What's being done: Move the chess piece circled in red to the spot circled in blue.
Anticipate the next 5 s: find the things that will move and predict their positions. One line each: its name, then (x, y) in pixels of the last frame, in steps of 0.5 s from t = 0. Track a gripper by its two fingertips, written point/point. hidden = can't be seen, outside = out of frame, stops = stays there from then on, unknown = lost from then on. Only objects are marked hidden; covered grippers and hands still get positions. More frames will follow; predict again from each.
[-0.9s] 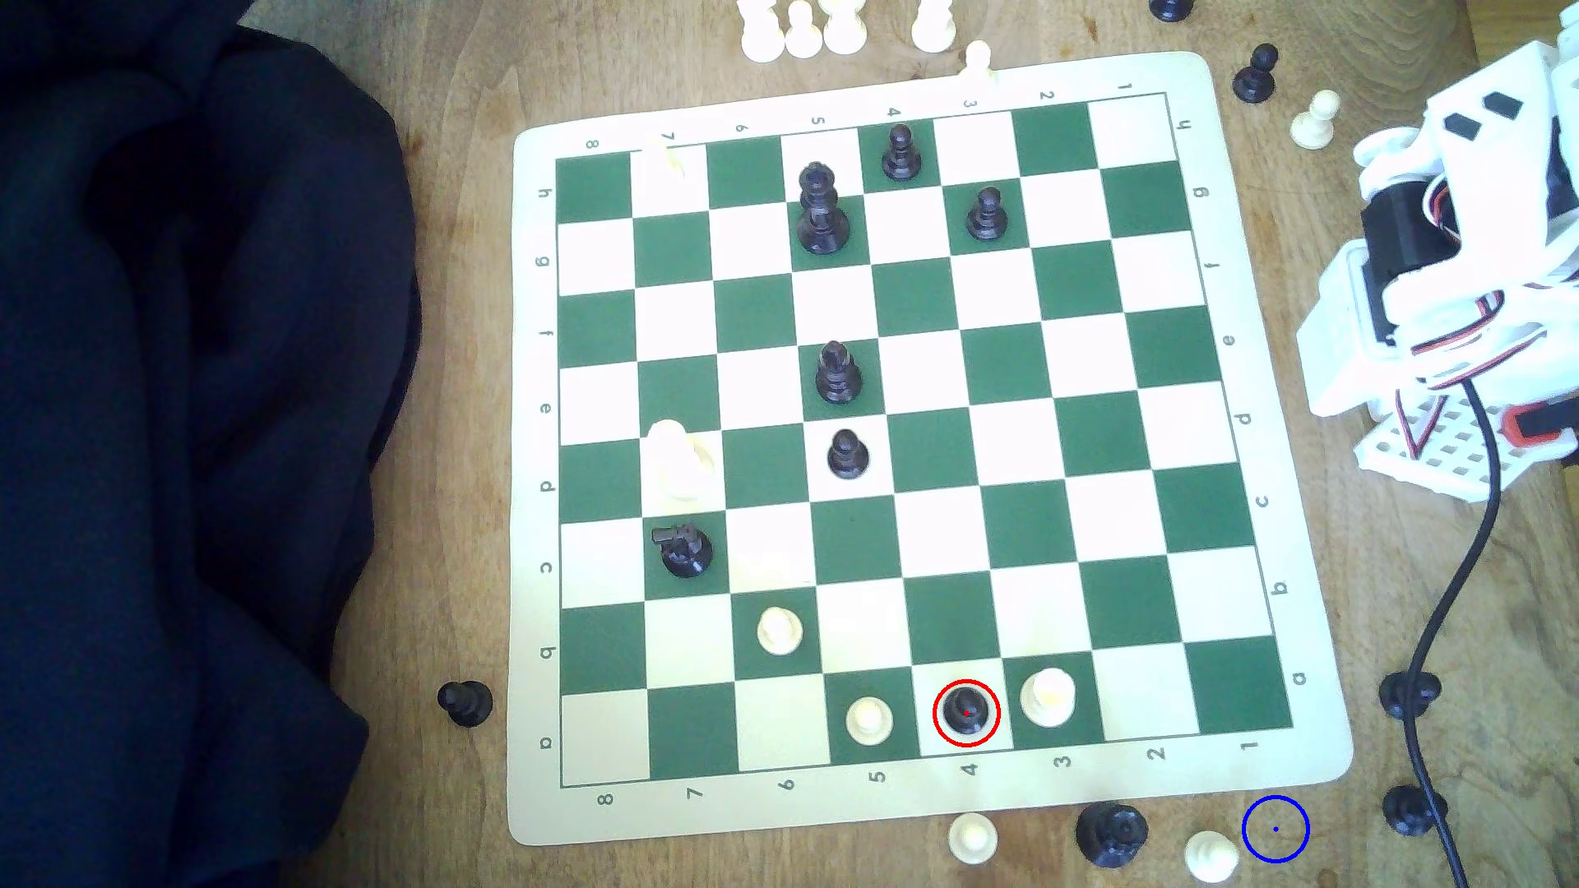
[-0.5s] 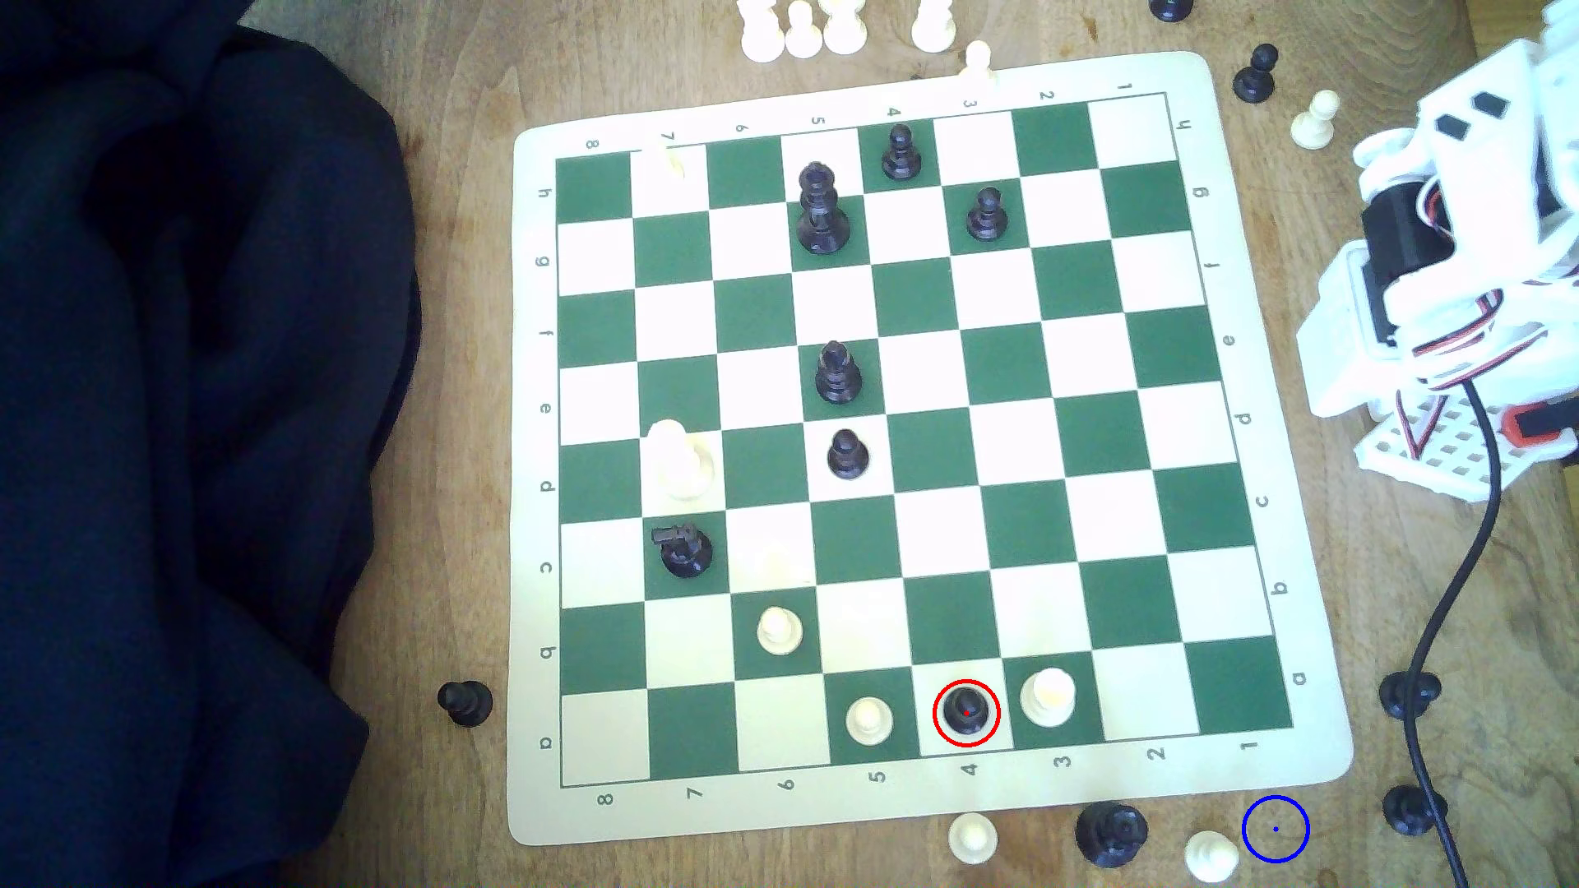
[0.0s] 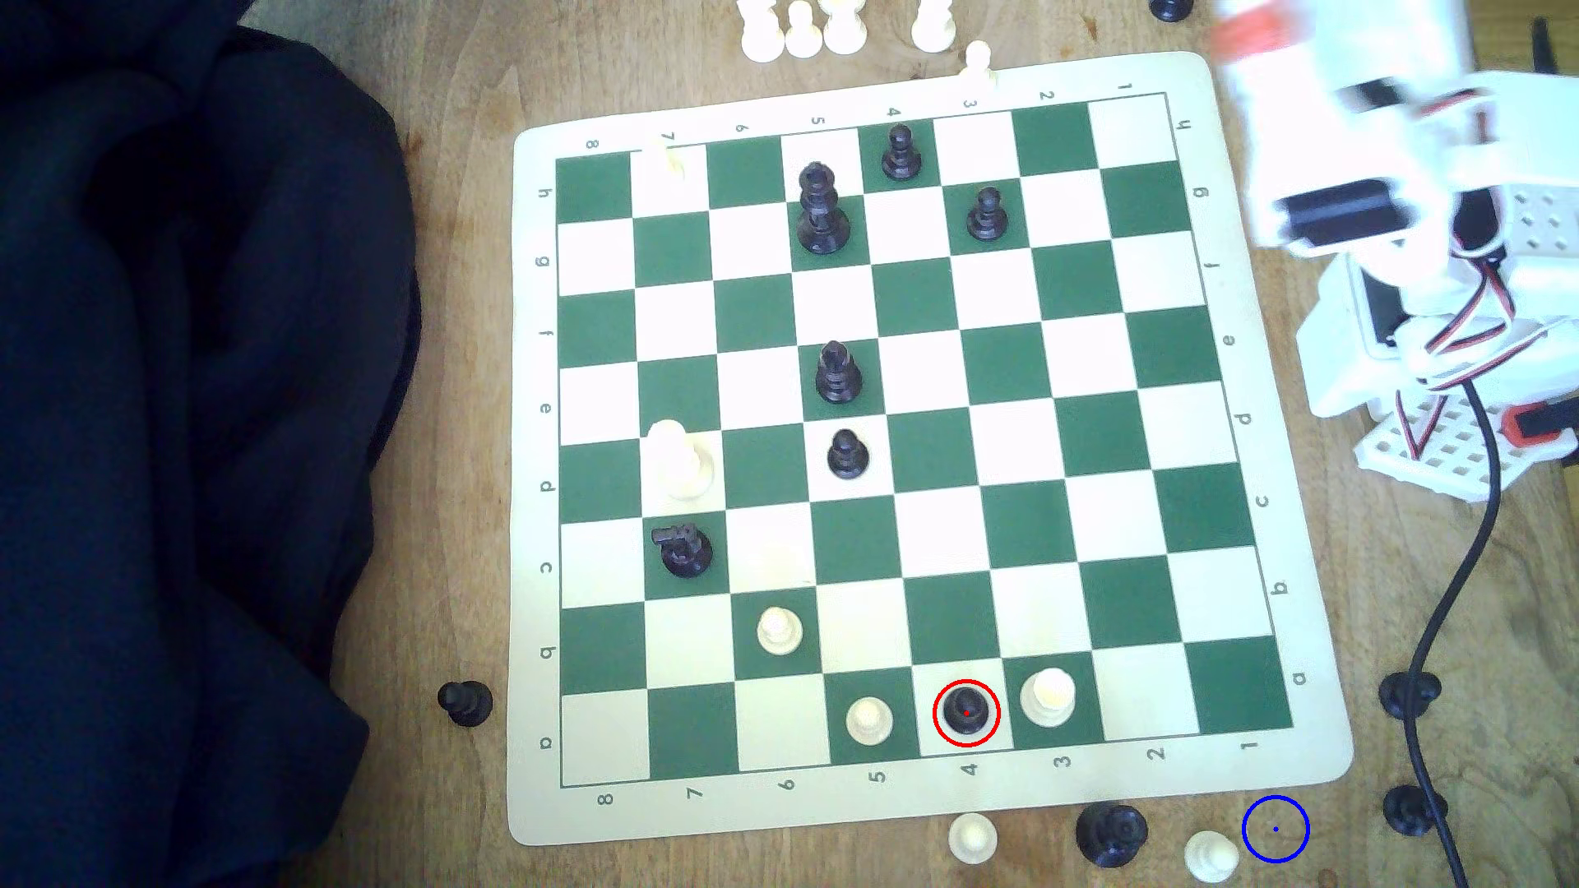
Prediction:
black pawn: (967, 710) (967, 710) (967, 710) hidden hidden hidden (967, 710) hidden hidden hidden (1266, 853)
gripper: outside (945, 272)/(945, 273) (1014, 510)/(1035, 537) (1011, 642)/(1036, 667) (996, 677)/(1026, 710) (961, 700)/(990, 734) (943, 685)/(968, 714) (950, 695)/(970, 719) (954, 704)/(965, 717) (1035, 696)/(1050, 711) (1255, 847)/(1275, 856)

